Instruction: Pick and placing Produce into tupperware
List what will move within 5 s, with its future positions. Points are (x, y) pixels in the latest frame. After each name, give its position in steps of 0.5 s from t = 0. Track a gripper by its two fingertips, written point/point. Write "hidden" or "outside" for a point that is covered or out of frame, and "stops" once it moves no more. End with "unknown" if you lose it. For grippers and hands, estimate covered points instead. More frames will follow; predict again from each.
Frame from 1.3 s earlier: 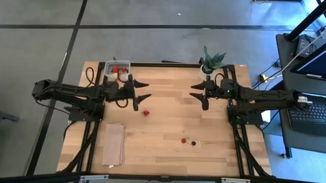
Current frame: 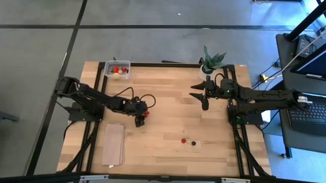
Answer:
red strawberry: (146, 113) (146, 113) (146, 113) (146, 113) (146, 113) hidden (128, 55) hidden hidden hidden hidden
robot's left gripper: (145, 110)/(147, 116) (147, 109)/(148, 116) (146, 110)/(148, 117) (147, 111)/(148, 116) (147, 111)/(148, 115) (148, 109)/(149, 113) (138, 66)/(141, 69) (121, 53)/(126, 54) (119, 67)/(123, 68) (121, 68)/(126, 70) (121, 69)/(126, 71)

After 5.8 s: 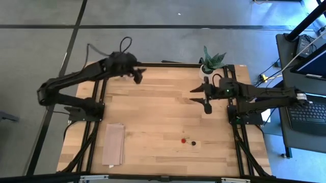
red cherry: (184, 141) (184, 141) (184, 141) hidden hidden hidden hidden hidden hidden (148, 91) (145, 93)
robot's left gripper: (142, 63)/(146, 69) (153, 92)/(155, 100) (153, 110)/(154, 118) (154, 124)/(154, 133) (155, 123)/(156, 132) (155, 123)/(156, 131) (156, 123)/(156, 131) (156, 123)/(156, 131) (156, 116)/(158, 124) (141, 92)/(145, 100) (140, 87)/(144, 96)
robot's right gripper: (190, 100)/(190, 93) (187, 119)/(185, 112) (182, 136)/(181, 130) (184, 145)/(182, 139) (184, 144)/(182, 137) (184, 144)/(182, 137) (183, 143)/(182, 138) (182, 143)/(181, 138) (161, 124)/(161, 120) (156, 102)/(156, 98) (144, 95)/(145, 92)

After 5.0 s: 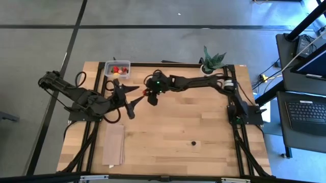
red cherry: (145, 93) (144, 94) (143, 97) (141, 98) (141, 98) hidden hidden hidden hidden hidden hidden
robot's left gripper: (140, 87)/(144, 96) (140, 85)/(144, 94) (140, 86)/(144, 94) (140, 86)/(144, 94) (141, 88)/(145, 97) (142, 90)/(146, 97) (140, 95)/(142, 102) stops
robot's right gripper: (144, 95)/(145, 92) (143, 96)/(144, 93) (144, 97)/(145, 92) (152, 95)/(153, 89) (170, 93)/(170, 86) (180, 95)/(181, 89) stops

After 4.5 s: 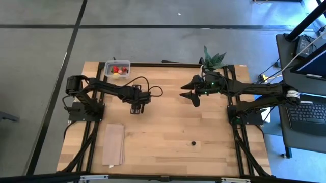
robot's left gripper: (139, 97)/(139, 103) (141, 96)/(141, 103) (141, 97)/(141, 103) (141, 98)/(141, 103) (142, 100)/(142, 102) (144, 97)/(145, 99) (133, 68)/(134, 70) (117, 62)/(119, 64) (122, 68)/(123, 69) (121, 68)/(125, 71) (124, 55)/(128, 58)

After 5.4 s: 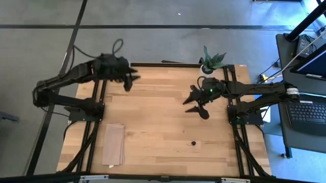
dark blackberry: (194, 143) (194, 143) hidden hidden hidden hidden hidden hidden hidden (146, 86) (142, 92)
robot's left gripper: (138, 71)/(140, 76) (155, 109)/(155, 114) (158, 126)/(158, 132) (158, 128)/(157, 134) (158, 127)/(158, 133) (158, 127)/(158, 133) (158, 127)/(158, 133) (159, 125)/(158, 132) (151, 109)/(149, 116) (137, 94)/(137, 102) (138, 90)/(138, 99)
robot's right gripper: (186, 112)/(183, 105) (196, 129)/(194, 121) (195, 144)/(194, 136) (194, 147)/(193, 139) (193, 146)/(193, 139) (193, 145)/(193, 138) (193, 143)/(193, 138) (189, 139)/(189, 135) (165, 116)/(164, 111) (148, 87)/(148, 84) (139, 95)/(140, 91)

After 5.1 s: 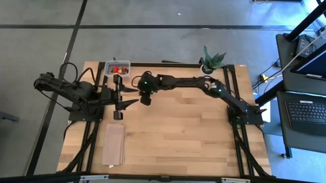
robot's left gripper: (138, 91)/(139, 99) (139, 90)/(139, 99) (139, 91)/(139, 99) (139, 92)/(140, 100) (139, 92)/(140, 100) (139, 92)/(140, 100) (139, 92)/(140, 100) (140, 91)/(141, 99) (139, 86)/(141, 94) (139, 84)/(142, 93) (143, 82)/(148, 95)
robot's right gripper: (140, 95)/(141, 92) (146, 97)/(147, 94) (144, 95)/(145, 92) (144, 94)/(146, 91) (144, 94)/(146, 90) (144, 95)/(146, 89) (144, 88)/(146, 79) (157, 80)/(158, 70) (182, 86)/(183, 77) (194, 92)/(194, 83) (194, 92)/(195, 83)

